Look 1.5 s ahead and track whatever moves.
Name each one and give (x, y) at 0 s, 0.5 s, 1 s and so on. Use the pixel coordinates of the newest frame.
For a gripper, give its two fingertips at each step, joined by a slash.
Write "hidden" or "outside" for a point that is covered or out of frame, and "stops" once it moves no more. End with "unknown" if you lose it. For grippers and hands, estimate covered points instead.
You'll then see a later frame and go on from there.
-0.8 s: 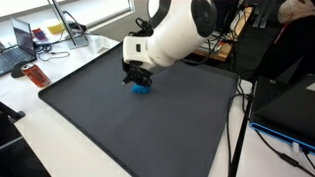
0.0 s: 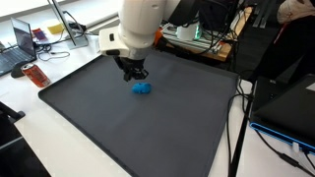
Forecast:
thin wooden stick: (127, 81) (131, 81) (133, 80) (130, 78)
gripper: (127, 76)/(129, 78) (130, 76)/(133, 77) (130, 76)/(133, 76) (125, 69)/(127, 69)

